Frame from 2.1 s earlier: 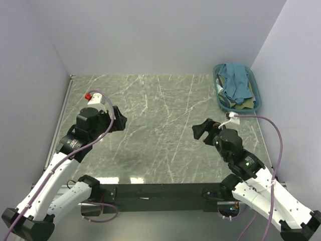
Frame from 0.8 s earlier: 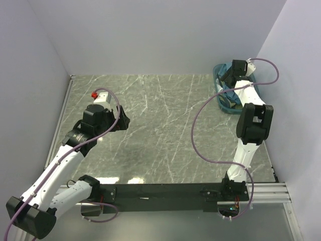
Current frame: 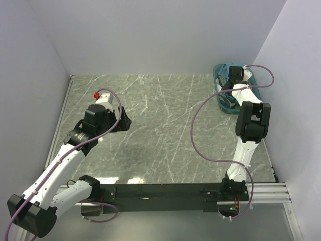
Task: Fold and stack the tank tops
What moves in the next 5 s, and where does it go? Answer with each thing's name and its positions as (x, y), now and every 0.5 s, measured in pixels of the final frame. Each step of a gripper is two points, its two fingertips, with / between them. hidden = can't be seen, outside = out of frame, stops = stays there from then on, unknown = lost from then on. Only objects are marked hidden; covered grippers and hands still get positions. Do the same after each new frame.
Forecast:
blue tank top: (235, 83) (221, 87) (175, 111) (158, 132) stops
robot's left gripper: (114, 122)/(131, 121) (114, 122)/(131, 121) (112, 121)/(128, 119) (125, 148)/(133, 143) (133, 118)/(140, 113) (134, 114)/(139, 112) (135, 111)/(137, 110) (135, 113)/(135, 113) (130, 119)/(136, 118) (130, 119)/(139, 116) (131, 119)/(139, 117)
robot's right gripper: (227, 92)/(227, 92) (216, 49)/(216, 49) (186, 70)/(186, 70) (196, 122)/(196, 122) (197, 117)/(197, 117) (197, 115)/(197, 115) (197, 114)/(197, 114) (196, 108)/(196, 108) stops

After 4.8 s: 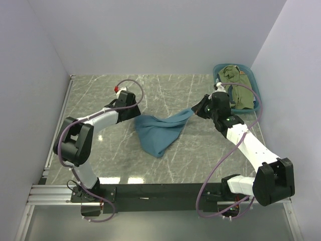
blue tank top: (160, 132) (160, 132) (159, 131) (164, 57) (161, 81) (158, 123) (157, 129) stops
robot's left gripper: (130, 116)/(139, 113) (134, 118)/(141, 116) (136, 114)/(136, 114) (117, 20)/(117, 20) (117, 71)/(117, 71) (131, 149)/(134, 147) (121, 138)/(128, 133) (120, 128)/(124, 125) (123, 121)/(125, 119) (119, 118)/(122, 117) (118, 116)/(124, 112)
robot's right gripper: (193, 108)/(193, 108) (193, 108)/(193, 108) (193, 104)/(193, 104) (205, 23)/(205, 23) (200, 66)/(200, 66) (197, 142)/(199, 144) (188, 137)/(194, 140) (168, 146)/(175, 146) (187, 147)/(193, 149) (193, 142)/(199, 145) (196, 139)/(202, 142)

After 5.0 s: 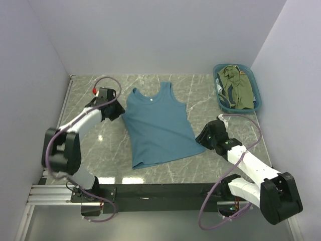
robot's left gripper: (119, 116)/(124, 112) (112, 117)/(117, 113) (109, 110)/(113, 107) (112, 113)/(116, 110) (112, 114)/(116, 110) (113, 114)/(116, 110) (114, 117)/(118, 113) (116, 125)/(121, 120) (122, 121)/(126, 117) (120, 119)/(120, 119) (122, 110)/(122, 110)
robot's right gripper: (196, 139)/(201, 142) (144, 151)/(148, 150) (129, 163)/(133, 160) (134, 166)/(137, 164) (131, 163)/(133, 161) (129, 166)/(132, 164) (131, 167)/(134, 165) (138, 167)/(138, 167) (134, 165)/(134, 165) (132, 167)/(132, 167) (132, 164)/(132, 164)

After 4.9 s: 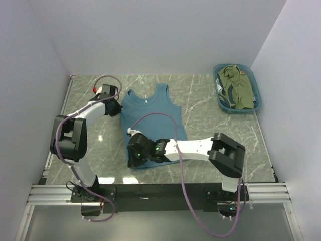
blue tank top: (153, 130) (160, 130) (161, 130) (154, 131) (151, 132) (151, 132) (151, 132) (152, 131) (153, 130) (162, 120) (155, 109)
robot's left gripper: (120, 112)/(120, 112) (137, 108)/(137, 108) (144, 111)/(144, 111) (124, 110)/(126, 108) (107, 130)/(116, 121) (117, 154)/(124, 147) (116, 167)/(124, 160) (119, 174)/(124, 170) (124, 161)/(124, 161) (115, 97)/(115, 97) (112, 56)/(112, 56)
robot's right gripper: (129, 165)/(129, 165) (148, 159)/(148, 159) (158, 162)/(158, 162) (126, 160)/(126, 160) (142, 157)/(149, 155) (190, 149)/(198, 151) (193, 154)/(197, 155) (193, 153)/(193, 153) (193, 144)/(193, 144) (207, 102)/(207, 102) (209, 57)/(209, 57)

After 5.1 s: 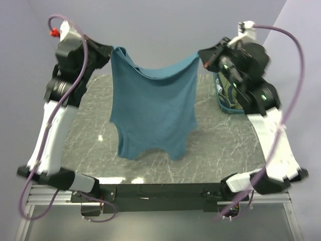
blue tank top: (153, 106) (156, 68) (162, 94) (162, 118) (163, 123) stops
robot's left gripper: (112, 47)/(112, 47) (112, 26)/(112, 26) (124, 106)/(124, 106) (128, 142)/(128, 142) (122, 157)/(129, 152) (122, 123)/(128, 118) (127, 110)/(132, 107) (127, 110)/(132, 107) (127, 111)/(132, 107) (127, 113)/(133, 110) (130, 112)/(133, 109)
robot's right gripper: (200, 51)/(200, 51) (194, 33)/(194, 33) (195, 119)/(195, 119) (197, 147)/(197, 147) (201, 156)/(205, 159) (167, 147)/(172, 148) (125, 153)/(129, 152) (124, 156)/(128, 155) (129, 157)/(129, 157) (130, 152)/(130, 152) (131, 154)/(131, 154)

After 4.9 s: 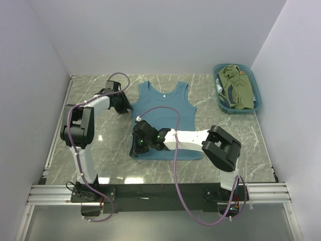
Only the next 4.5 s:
blue tank top: (164, 124) (164, 124) (156, 125) (160, 125) (163, 125) stops
robot's left gripper: (129, 112)/(133, 109) (131, 109)/(131, 109) (123, 104)/(123, 104) (142, 102)/(142, 102) (150, 105)/(150, 105) (149, 106)/(152, 105) (153, 101)/(157, 100) (158, 107)/(163, 106) (165, 134)/(169, 134) (162, 146)/(166, 146)
robot's right gripper: (131, 154)/(131, 154) (133, 154)/(133, 154) (126, 159)/(126, 159) (143, 157)/(143, 157) (154, 161)/(154, 161) (157, 161)/(157, 161) (172, 147)/(175, 148) (187, 139)/(191, 140) (185, 109)/(189, 112) (185, 109)/(188, 111)

